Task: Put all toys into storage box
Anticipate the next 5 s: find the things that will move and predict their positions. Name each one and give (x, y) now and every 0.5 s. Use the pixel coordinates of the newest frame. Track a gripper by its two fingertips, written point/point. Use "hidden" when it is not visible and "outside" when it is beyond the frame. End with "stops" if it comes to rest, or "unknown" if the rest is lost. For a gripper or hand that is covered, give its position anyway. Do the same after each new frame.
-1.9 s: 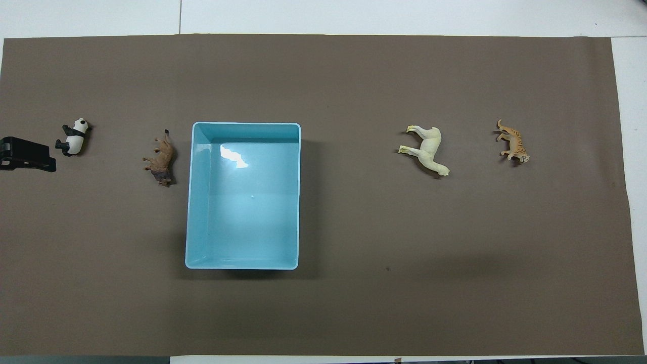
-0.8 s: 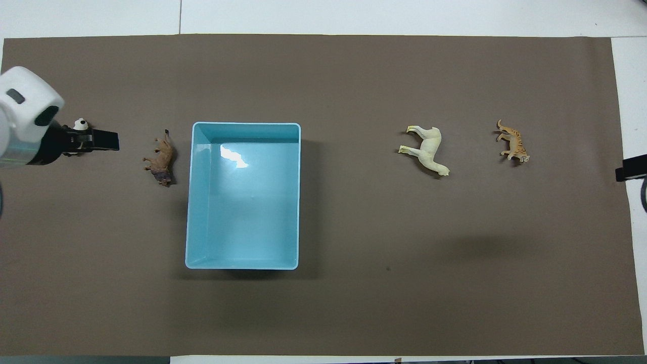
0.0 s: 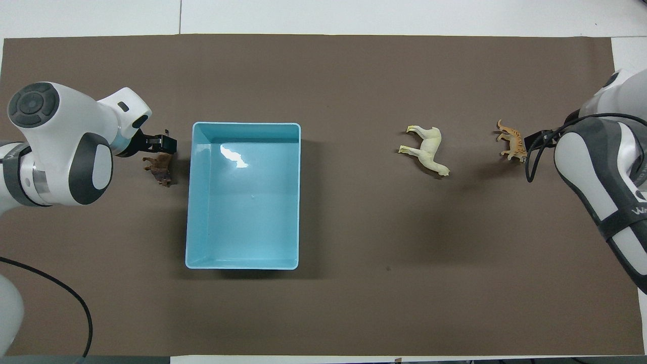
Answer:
brown toy lion: (161, 161) (165, 161) (163, 156) (142, 129) (210, 146) (256, 187) (257, 190) (257, 190) hidden hidden (253, 182)
orange toy tiger: (514, 144) (514, 144) (514, 144) (514, 144) (513, 144) (545, 132) (535, 134) (403, 162) hidden hidden (282, 231)
left gripper: (176, 142)/(172, 152) (180, 157)/(157, 158) (174, 153)/(157, 154) (153, 125)/(136, 126) (222, 137)/(203, 140) (255, 155)/(236, 159) (190, 129)/(179, 136) (86, 130)/(72, 133) (91, 139)/(67, 140) (97, 146)/(67, 145) (89, 145)/(68, 142)
right gripper: (525, 142)/(530, 151) (501, 146)/(523, 143) (500, 151)/(523, 143) (505, 149)/(522, 142) (506, 147)/(520, 142) (535, 137)/(552, 132) (523, 137)/(541, 133) (358, 175)/(377, 174) (270, 205)/(289, 203) (283, 172)/(305, 170) (373, 126)/(394, 118)

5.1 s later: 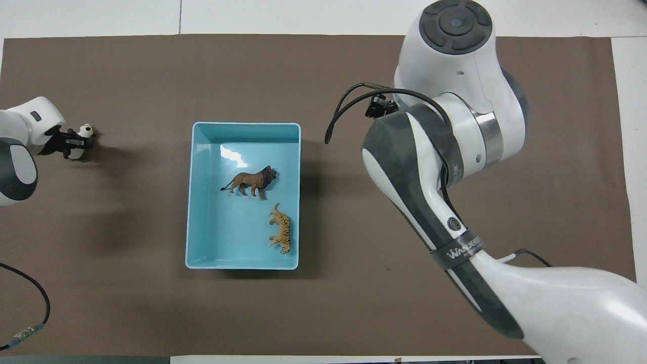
black and white toy panda: (78, 142) (76, 118) (214, 153) (225, 152) (227, 152) (227, 152) (235, 149) hidden (238, 152) stops
brown toy lion: (253, 182) (253, 182) (253, 182) (262, 194) (264, 196) (264, 196) hidden (266, 195) stops
cream toy horse: hidden (427, 150) (427, 150) (428, 150) (410, 132) (299, 148) hidden (236, 195) stops
left gripper: (87, 145)/(69, 142) (89, 114)/(71, 112) (231, 139)/(211, 140) (192, 126)/(179, 129) (87, 124)/(81, 130) (66, 159)/(64, 169) (72, 173)/(70, 183) (81, 171)/(79, 182) (84, 170)/(82, 180) (84, 169)/(82, 179) (89, 168)/(87, 178)
right gripper: (392, 116)/(412, 107) (419, 140)/(439, 131) (420, 151)/(440, 142) (421, 150)/(437, 142) (404, 128)/(420, 119) (292, 141)/(309, 133) (226, 188)/(248, 181) (282, 161)/(305, 155) (505, 94)/(509, 106) (542, 126)/(545, 136) (599, 161)/(601, 172)

